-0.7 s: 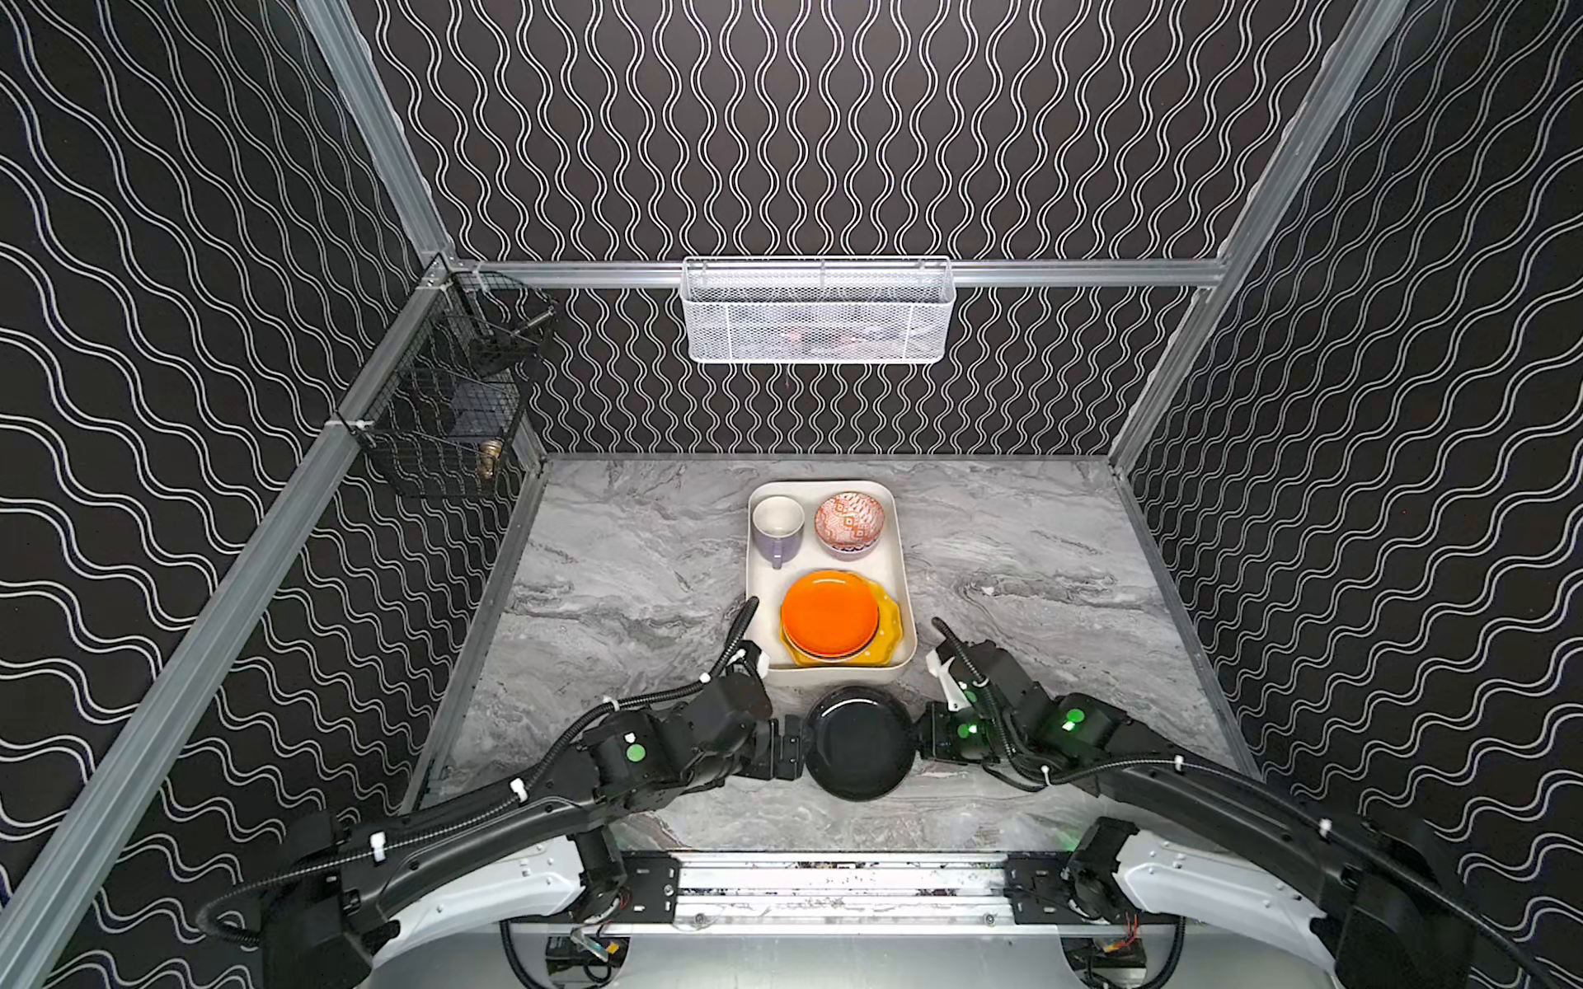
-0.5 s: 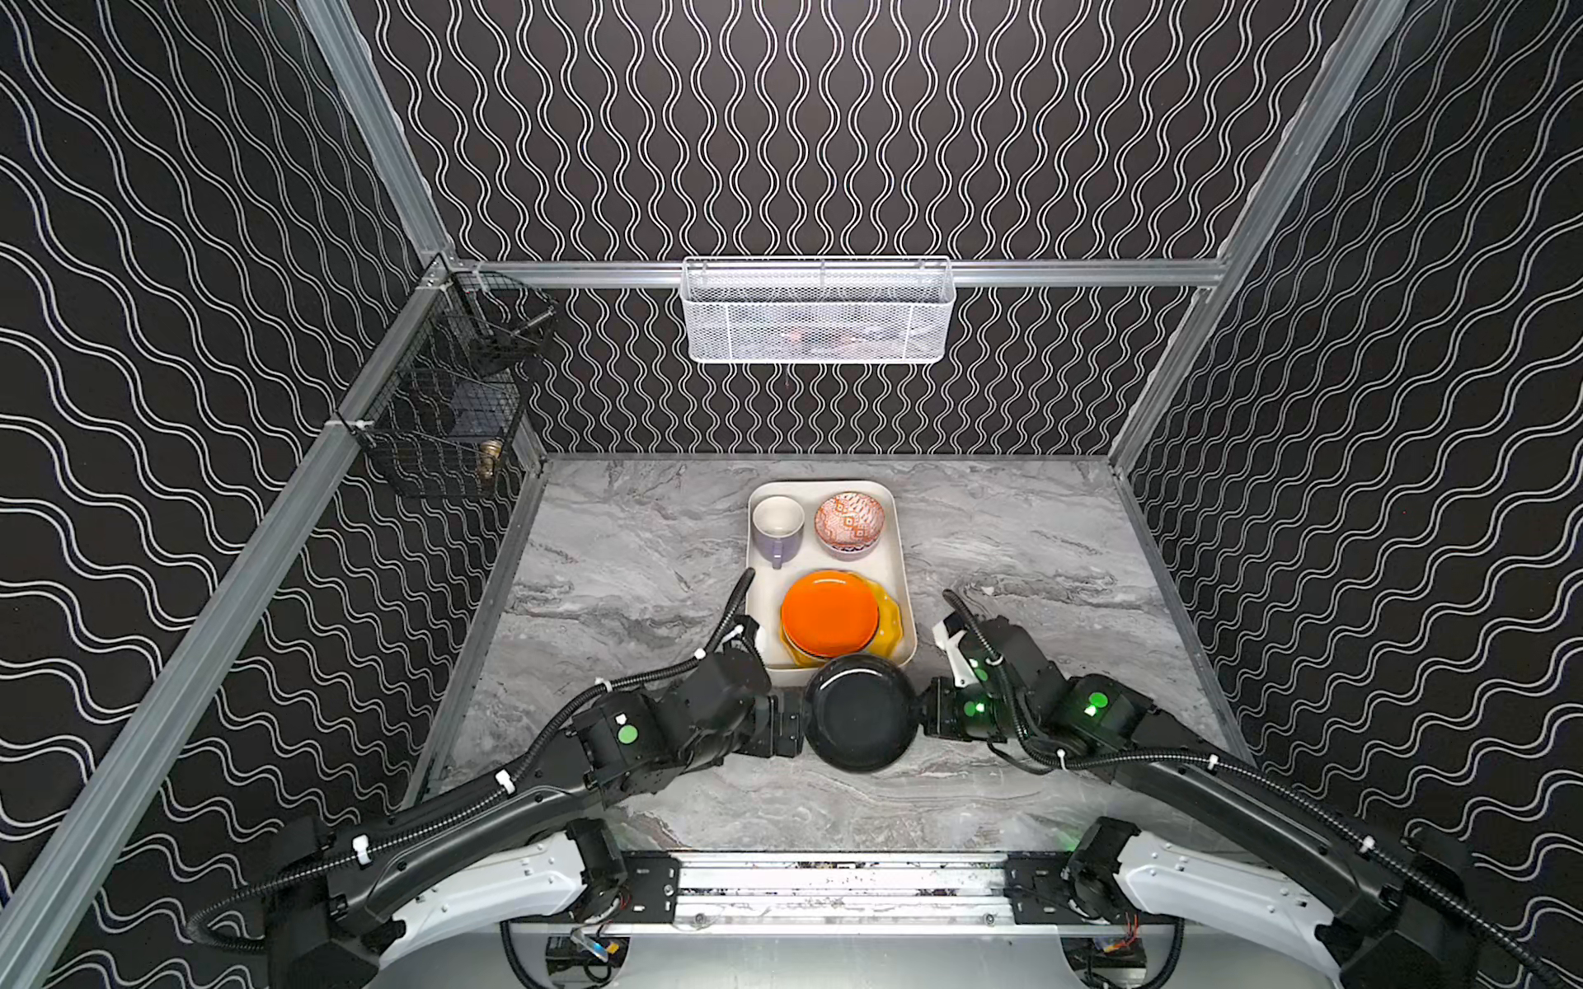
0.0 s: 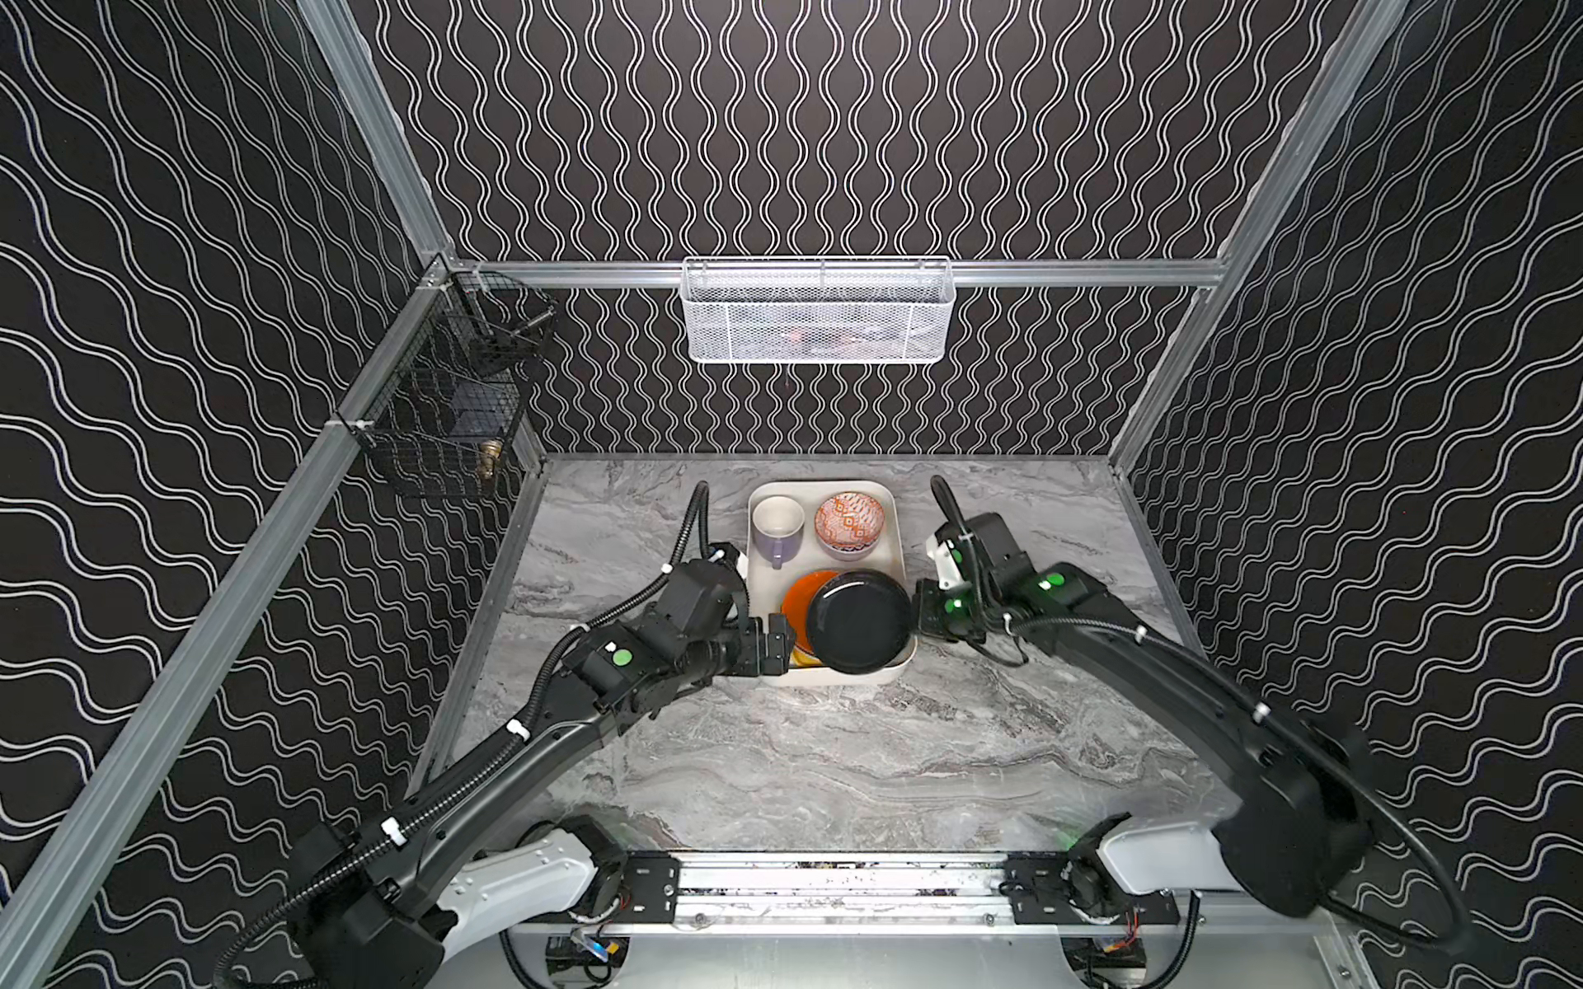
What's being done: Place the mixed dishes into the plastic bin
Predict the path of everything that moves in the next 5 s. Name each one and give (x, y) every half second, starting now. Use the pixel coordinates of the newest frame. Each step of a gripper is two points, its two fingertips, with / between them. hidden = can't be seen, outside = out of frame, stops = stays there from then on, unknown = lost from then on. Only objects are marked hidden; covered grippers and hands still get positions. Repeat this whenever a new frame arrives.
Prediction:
black plate: (858, 621) (847, 618) (836, 614) (831, 613) (831, 613) (831, 613) (831, 613) (831, 613) (833, 633) (835, 652) (836, 665)
white plastic bin: (831, 579) (831, 579) (831, 579) (831, 579) (831, 579) (831, 579) (831, 579) (831, 579) (829, 596) (831, 613) (834, 626)
lavender mug: (777, 527) (777, 527) (777, 527) (777, 527) (777, 527) (777, 527) (777, 527) (777, 527) (773, 544) (774, 560) (777, 571)
red patterned bowl: (848, 522) (848, 522) (848, 522) (848, 522) (848, 522) (848, 522) (848, 522) (848, 522) (846, 538) (848, 553) (851, 564)
yellow plate: (841, 623) (841, 623) (841, 623) (841, 623) (841, 623) (841, 623) (841, 623) (841, 623) (843, 643) (845, 661) (846, 675)
robot's left gripper: (730, 634)/(792, 635) (715, 638)/(774, 635) (720, 638)/(775, 633) (721, 638)/(776, 633) (697, 636)/(756, 630) (702, 652)/(746, 645) (719, 641)/(762, 633) (739, 647)/(762, 644) (752, 671)/(774, 670) (744, 694)/(771, 693) (694, 634)/(757, 624)
robot's right gripper: (904, 618)/(906, 619) (872, 603)/(873, 604) (866, 599)/(875, 600) (871, 602)/(887, 604) (913, 599)/(957, 599) (946, 637)/(961, 638) (914, 630)/(935, 630) (904, 646)/(913, 645) (912, 663)/(918, 662) (912, 695)/(921, 695) (926, 648)/(992, 648)

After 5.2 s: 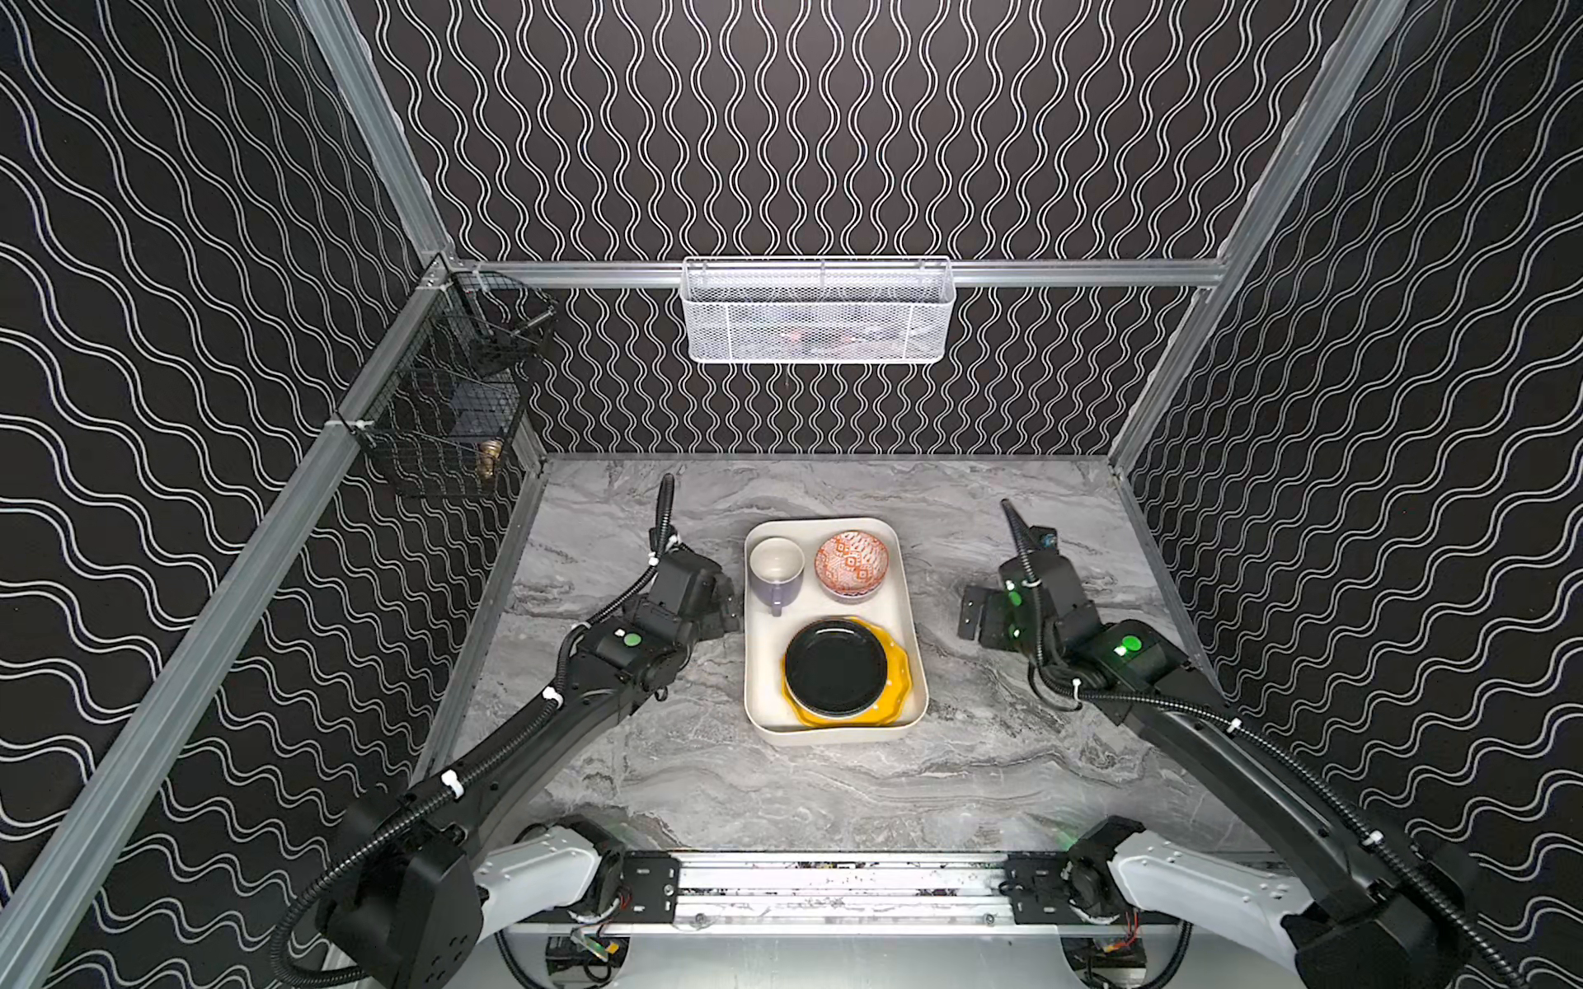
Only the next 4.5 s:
robot's left gripper: (656, 602)/(720, 591) (638, 574)/(701, 575) (619, 613)/(680, 613) (607, 610)/(670, 606) (613, 589)/(673, 586) stops
robot's right gripper: (965, 602)/(1033, 607) (1019, 551)/(1084, 560) (1037, 560)/(1095, 575) (1045, 568)/(1104, 583) (1036, 595)/(1096, 608) stops

